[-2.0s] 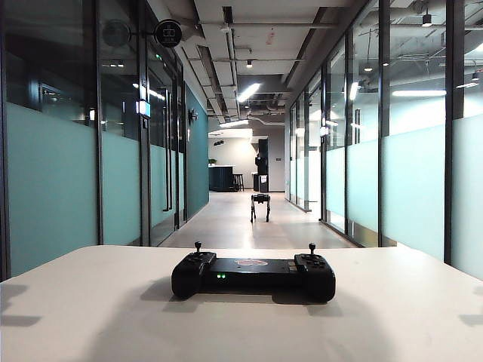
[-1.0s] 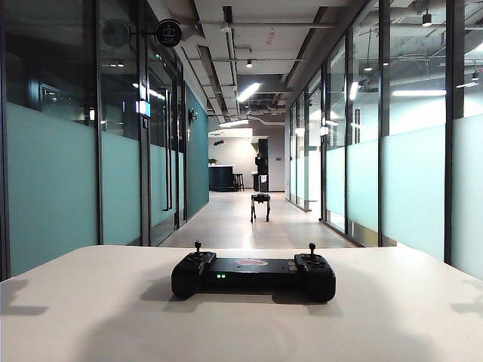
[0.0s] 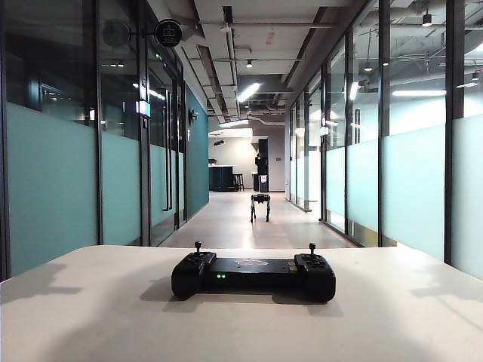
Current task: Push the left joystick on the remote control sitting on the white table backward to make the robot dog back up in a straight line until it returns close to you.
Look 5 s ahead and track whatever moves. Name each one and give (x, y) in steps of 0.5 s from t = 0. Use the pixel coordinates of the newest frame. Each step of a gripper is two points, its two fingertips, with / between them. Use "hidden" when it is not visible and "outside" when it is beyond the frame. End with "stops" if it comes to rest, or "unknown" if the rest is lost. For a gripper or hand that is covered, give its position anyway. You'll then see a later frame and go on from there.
robot's left gripper: outside (45, 120)/(45, 120) (92, 154)/(92, 154) (131, 176)/(131, 176) (155, 199)/(155, 199) (155, 201)/(155, 201) stops
robot's right gripper: outside (431, 70)/(433, 70) (382, 142)/(384, 142) (352, 210)/(354, 210) (302, 245)/(349, 248) (291, 265)/(337, 268) (285, 288)/(329, 289) (292, 285)/(323, 286) (301, 281)/(328, 281) (293, 283)/(323, 279) (296, 283)/(318, 280)

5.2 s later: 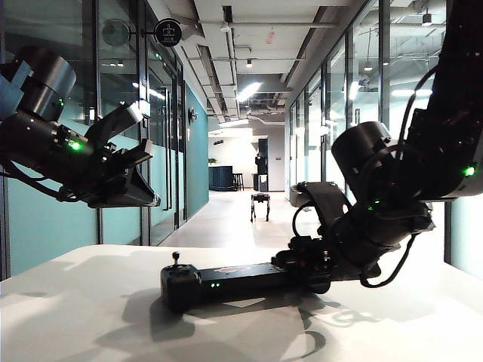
black remote control: (244, 281) (275, 269) (283, 267) (287, 267) stops
robot's left gripper: (157, 204)/(157, 204) (168, 213)/(168, 213) (206, 227)/(206, 227) (229, 243)/(229, 243) (241, 246)/(241, 246) (238, 243)/(238, 243) (236, 241)/(236, 241) (234, 241)/(234, 241) (239, 244)/(239, 244) stops
robot's right gripper: (298, 282)/(320, 279) (321, 271)/(346, 269) (328, 269)/(353, 268) (331, 268)/(357, 268) stops

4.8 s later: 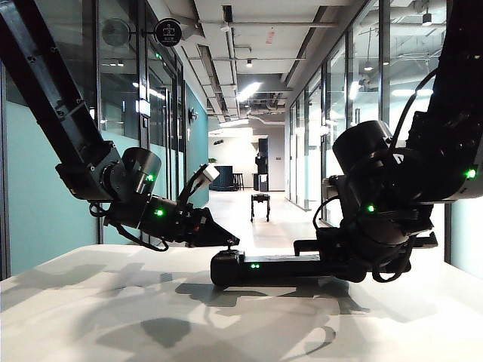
black robot dog: (260, 205) (260, 207) (261, 209) (263, 212) (264, 215) (266, 218) (268, 223) (272, 228) (277, 234) (282, 241) (288, 249)

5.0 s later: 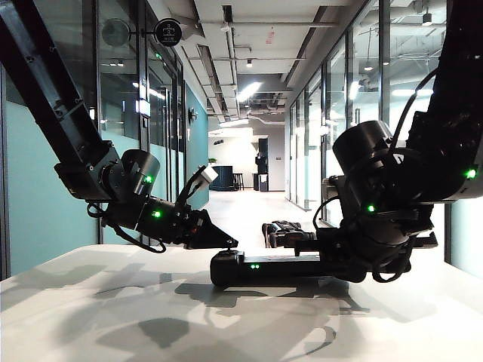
black robot dog: (288, 249) (294, 254) (299, 258) stops
robot's left gripper: (239, 246)/(239, 246) (234, 248)/(234, 248) (206, 220)/(206, 220) (199, 194)/(199, 194) (182, 142)/(182, 142) (138, 110)/(138, 110) (65, 86)/(65, 86) outside outside outside outside
robot's right gripper: (333, 268)/(358, 267) (333, 268)/(358, 267) (329, 267)/(359, 266) (326, 253)/(361, 252) (351, 196)/(353, 196) (356, 161)/(357, 161) (379, 117)/(381, 117) (403, 118)/(405, 118) (447, 108)/(449, 108) (466, 133)/(468, 133) outside

